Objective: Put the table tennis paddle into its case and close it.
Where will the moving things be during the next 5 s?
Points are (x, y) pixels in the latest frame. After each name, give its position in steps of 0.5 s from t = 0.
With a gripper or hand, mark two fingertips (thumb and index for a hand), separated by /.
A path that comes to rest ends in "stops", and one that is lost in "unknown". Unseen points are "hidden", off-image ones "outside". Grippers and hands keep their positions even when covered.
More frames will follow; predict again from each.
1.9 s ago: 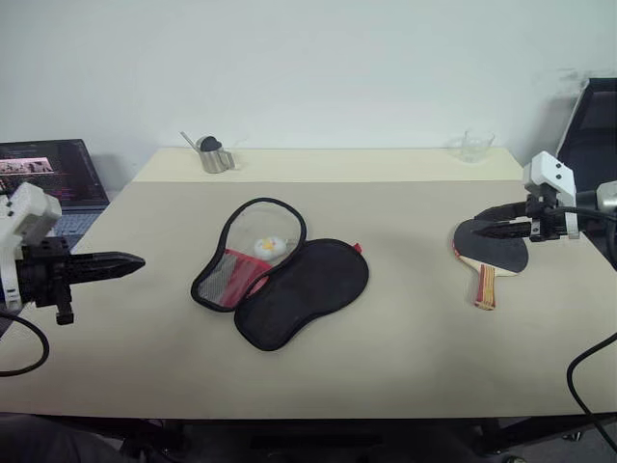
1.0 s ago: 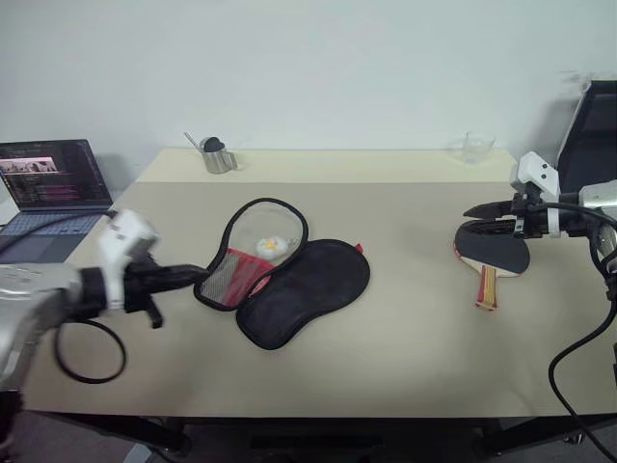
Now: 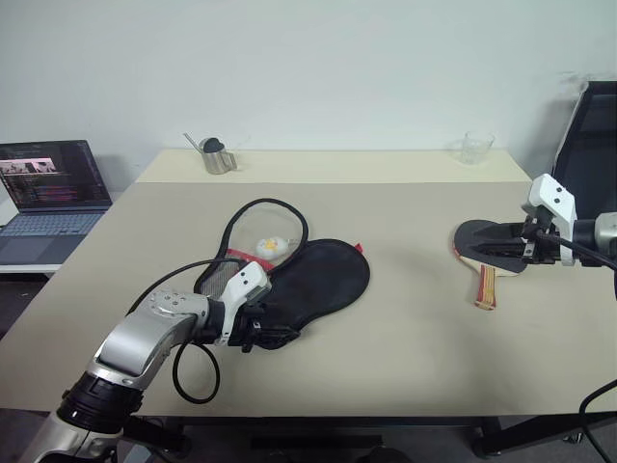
black and red paddle case: (280, 275) (280, 275) (299, 268) (312, 240) (322, 227) (324, 226) (324, 224) (325, 225) (322, 225) (323, 232) (323, 232)
white plush zipper charm: (271, 248) (271, 248) (284, 247) (293, 236) (298, 226) stops
white VR controller: hidden hidden hidden hidden hidden hidden hidden (3, 316) (12, 357) (14, 360) (5, 285)
left gripper: (294, 326)/(300, 335) (298, 325)/(304, 337) (311, 313)/(313, 316) (346, 267)/(349, 272) (365, 238)/(368, 242) (370, 231)/(373, 235) (368, 223)/(371, 227) (370, 226)/(373, 230) (370, 226)/(373, 230) (379, 231)/(388, 242) (379, 229)/(389, 244)
right gripper: (473, 232)/(469, 248) (475, 237)/(471, 252) (476, 231)/(472, 247) (467, 230)/(463, 244) (453, 231)/(449, 244) (426, 232)/(422, 247) (393, 239)/(390, 253) (432, 218)/(428, 232) (450, 211)/(444, 227) (445, 212)/(440, 227) (441, 212)/(435, 227)
human hand: outside outside outside outside outside outside outside (0, 313)/(10, 336) (0, 342)/(55, 378) (0, 347)/(76, 360) (0, 277)/(47, 295)

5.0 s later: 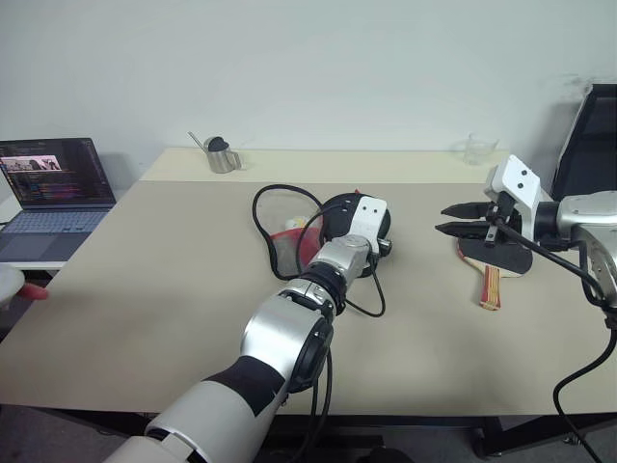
table tennis paddle: (494, 258) (494, 258) (494, 258) (494, 258) (494, 258) (494, 258) (490, 255) (481, 247) (471, 239) (409, 216) (348, 213)
left gripper: (379, 229)/(389, 244) (380, 226)/(393, 242) (382, 205)/(398, 224) (306, 205)/(316, 232) (271, 212)/(282, 242) (260, 220)/(275, 256) (256, 226)/(273, 264) (257, 226)/(275, 264) (257, 225)/(277, 264) (244, 228)/(265, 268) (227, 234)/(251, 273)
right gripper: (441, 212)/(435, 227) (444, 199)/(437, 213) (461, 177)/(450, 190) (497, 223)/(490, 230) (499, 238)/(492, 243) (487, 246)/(479, 252) (477, 253)/(469, 258) (473, 251)/(465, 256) (469, 249)/(461, 255) (410, 230)/(402, 236) (352, 231)/(344, 237)

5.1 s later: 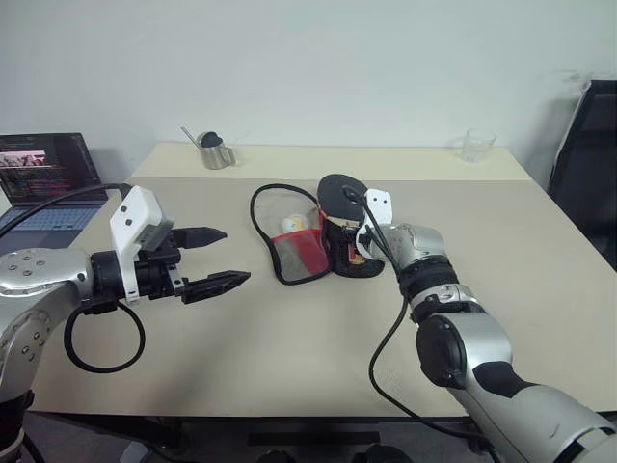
black and red paddle case: (323, 234) (323, 234) (323, 234) (323, 234) (323, 234) (323, 234) (323, 234) (323, 233) (323, 229) (318, 224) (342, 225)
table tennis paddle: (347, 211) (349, 216) (356, 222) (354, 225) (354, 226) (356, 226) (357, 226) (354, 226) (354, 226) (347, 227) (353, 228)
left gripper: (228, 235)/(252, 274) (226, 235)/(250, 275) (226, 235)/(250, 275) (225, 235)/(249, 274) (218, 232)/(244, 270) (205, 238)/(234, 263) (228, 248)/(253, 255) (275, 245)/(290, 245) (283, 244)/(297, 244) (269, 228)/(281, 229) (311, 224)/(320, 227)
right gripper: (350, 230)/(342, 235) (351, 233)/(343, 239) (358, 237)/(350, 243) (356, 238)/(348, 245) (355, 230)/(342, 241) (363, 216)/(352, 223) (382, 205)/(373, 210) (385, 200)/(375, 205) (390, 200)/(381, 205) stops

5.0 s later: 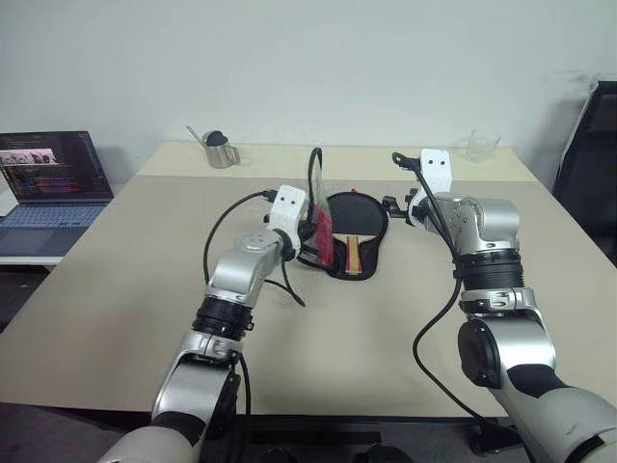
left gripper: (311, 224)/(320, 227) (325, 230)/(334, 234) (336, 230)/(347, 235) (345, 216)/(360, 221) (344, 180)/(372, 188) (273, 242)/(293, 262) (269, 247)/(288, 270) (270, 247)/(290, 269) (267, 247)/(286, 269) (265, 246)/(285, 268) (262, 244)/(283, 265)
right gripper: (392, 200)/(382, 205) (441, 182)/(430, 187) (469, 172)/(458, 178) (462, 170)/(451, 176) (457, 162)/(446, 170) (389, 205)/(378, 208) (377, 234)/(367, 240) (373, 251)/(364, 259) (376, 245)/(367, 253) (364, 247)/(354, 259) (362, 248)/(352, 260)

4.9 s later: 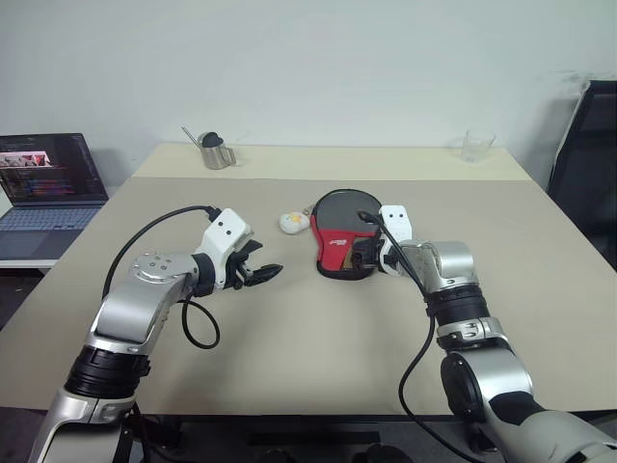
black and red paddle case: (348, 232) (348, 232) (348, 232) (349, 235) (352, 239) (354, 250) (357, 280) (361, 306) (363, 327) (360, 325) (360, 322)
table tennis paddle: (349, 228) (349, 228) (349, 228) (350, 230) (351, 234) (354, 245) (358, 272) (362, 295) (363, 313) stops
white plush zipper charm: (295, 223) (295, 223) (295, 223) (296, 223) (296, 223) (299, 223) (302, 223) (307, 229) (313, 240) stops
right gripper: (362, 248)/(352, 260) (363, 248)/(354, 260) (365, 250)/(359, 256) (368, 254)/(364, 258) (373, 260)/(369, 264) (378, 275)/(375, 279) (380, 310)/(377, 314) (386, 340)/(384, 344) (393, 361)/(391, 366) (389, 353)/(388, 359) (388, 345)/(389, 353)

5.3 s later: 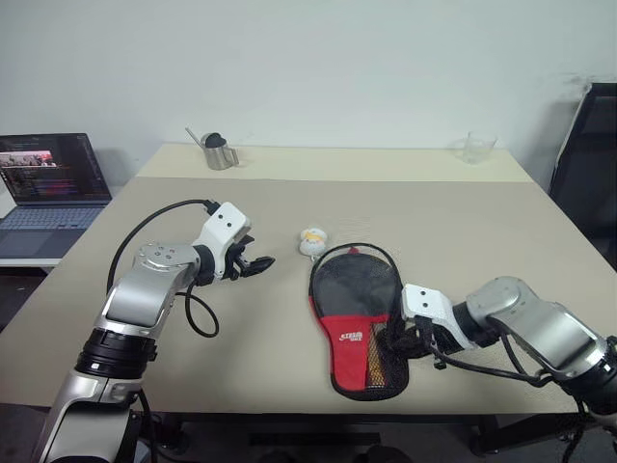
white plush zipper charm: (313, 241) (313, 241) (313, 241) (313, 241) (312, 243) (313, 243) (318, 243) (328, 241) (337, 238) hidden (393, 230)
white VR controller: hidden hidden hidden hidden hidden hidden hidden (14, 203) (35, 212) (40, 245) (33, 273)
left gripper: (255, 239)/(276, 259) (259, 239)/(278, 253) (264, 238)/(281, 245) (270, 237)/(283, 237) (297, 235)/(310, 236) (309, 252)/(320, 253) (314, 261)/(322, 264) (321, 264)/(325, 268) (333, 262)/(335, 265) (351, 258)/(354, 261) (365, 257)/(368, 259)
right gripper: (388, 340)/(389, 350) (371, 332)/(373, 347) (349, 315)/(347, 324) (327, 298)/(322, 302) (313, 298)/(308, 302) (306, 306)/(302, 309) (306, 309)/(302, 312) (306, 311)/(302, 315) (304, 314)/(301, 318) (308, 317)/(304, 320) (310, 318)/(307, 322)
human hand: outside outside outside outside outside outside outside (5, 202)/(14, 206) (19, 216)/(31, 188) (16, 257)/(62, 228) (2, 288)/(77, 271)

